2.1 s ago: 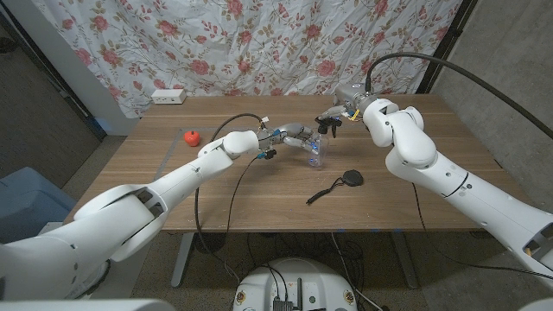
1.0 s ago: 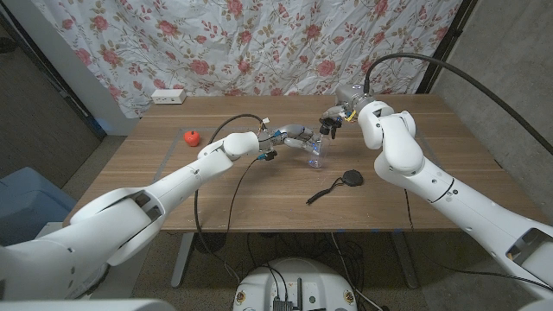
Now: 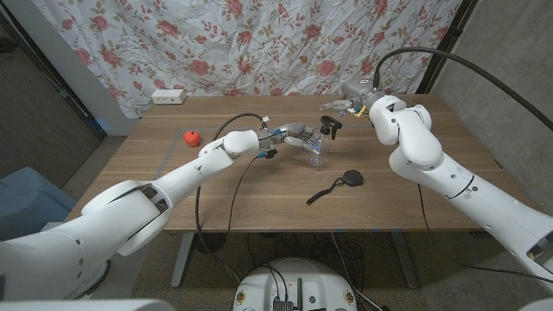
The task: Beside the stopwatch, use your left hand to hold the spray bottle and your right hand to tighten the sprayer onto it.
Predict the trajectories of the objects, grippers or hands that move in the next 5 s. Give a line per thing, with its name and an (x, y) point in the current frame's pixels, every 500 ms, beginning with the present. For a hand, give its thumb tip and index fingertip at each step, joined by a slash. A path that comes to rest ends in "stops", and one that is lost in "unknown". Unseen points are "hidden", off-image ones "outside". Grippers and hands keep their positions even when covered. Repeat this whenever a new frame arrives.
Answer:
right robot hand: (320, 107)/(340, 114) (327, 106)/(344, 100) (332, 111)/(343, 99) (337, 117)/(341, 102) (341, 122)/(338, 104) (342, 125)/(335, 106) (343, 127)/(331, 107) (343, 129)/(327, 109) (344, 132)/(326, 113) (345, 135)/(326, 118) (346, 135)/(325, 121)

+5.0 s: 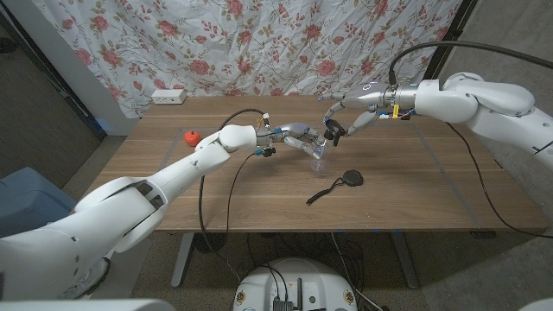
right robot hand: (346, 135)/(325, 121) (347, 136)/(327, 124) (347, 136)/(328, 126) (345, 136)/(333, 129) (344, 136)/(332, 129) (342, 136)/(328, 127) (341, 135)/(323, 118) (343, 136)/(322, 118) (344, 139)/(323, 121) (344, 141)/(324, 124) (344, 142)/(326, 127)

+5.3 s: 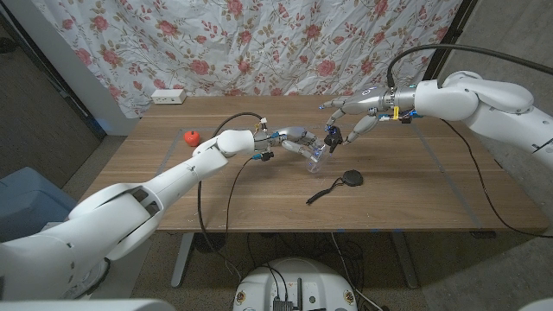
right robot hand: (344, 143)/(327, 129) (343, 143)/(329, 131) (342, 140)/(329, 131) (337, 138)/(331, 131) (330, 136)/(332, 129) (326, 135)/(334, 127) (324, 133)/(336, 125) (324, 132)/(337, 123) stops

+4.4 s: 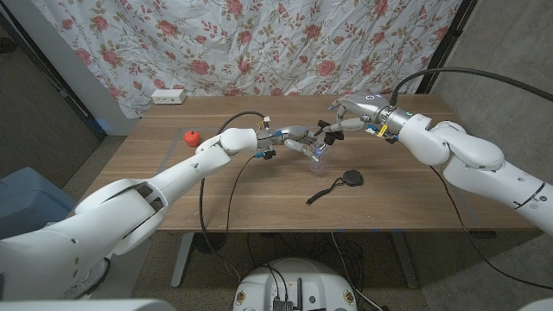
clear spray bottle with black sprayer: (323, 147) (324, 146) (324, 146) (324, 146) (324, 146) (323, 146) (322, 144) (321, 142) (320, 140) (315, 135) (308, 131)
left robot hand: (318, 160)/(323, 145) (318, 159)/(324, 144) (318, 159)/(324, 144) (318, 160)/(324, 144) (318, 160)/(324, 144) (317, 159)/(323, 144) (316, 157)/(321, 142) (315, 155)/(320, 140) (314, 152)/(319, 138) (312, 149)/(314, 132) (307, 147)/(307, 131)
right robot hand: (322, 130)/(340, 122) (322, 129)/(340, 121) (323, 128)/(342, 120) (324, 127)/(343, 120) (323, 127)/(343, 120) (322, 125)/(342, 118) (325, 121)/(343, 113) (327, 116)/(343, 107) (329, 111)/(344, 102) (332, 104)/(341, 98) (334, 98)/(340, 92)

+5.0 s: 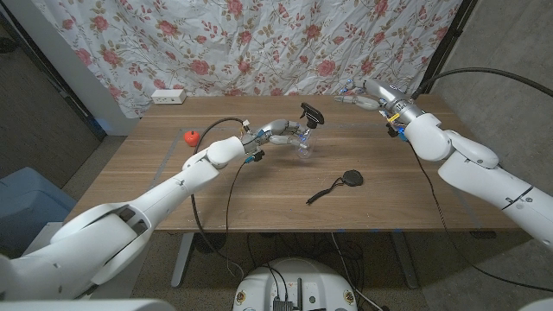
clear spray bottle with black sprayer: (308, 131) (300, 130) (294, 128) (290, 128) (289, 131) (289, 134) stops
left robot hand: (307, 147)/(307, 131) (301, 145)/(299, 130) (296, 143)/(293, 129) (292, 143)/(288, 129) (291, 145)/(287, 132) (291, 148)/(287, 135) (291, 150)/(287, 137) (291, 152)/(286, 139) (291, 154)/(286, 141) (289, 153)/(284, 140) (287, 152)/(281, 139)
right robot hand: (334, 98)/(340, 92) (336, 95)/(340, 88) (341, 96)/(341, 87) (349, 104)/(343, 89) (348, 109)/(347, 92) (347, 113)/(349, 96) (347, 114)/(349, 98) (347, 115)/(350, 100) (346, 117)/(350, 102) (346, 119)/(351, 103) (348, 120)/(355, 106)

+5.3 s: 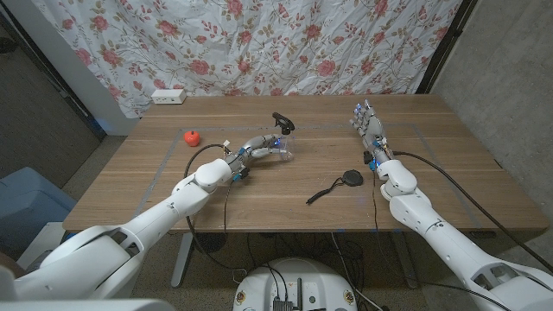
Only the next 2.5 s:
left robot hand: (286, 151)/(280, 138) (285, 151)/(279, 136) (283, 151)/(279, 132) (274, 145)/(270, 128) (266, 139)/(261, 123) (258, 134)/(253, 119)

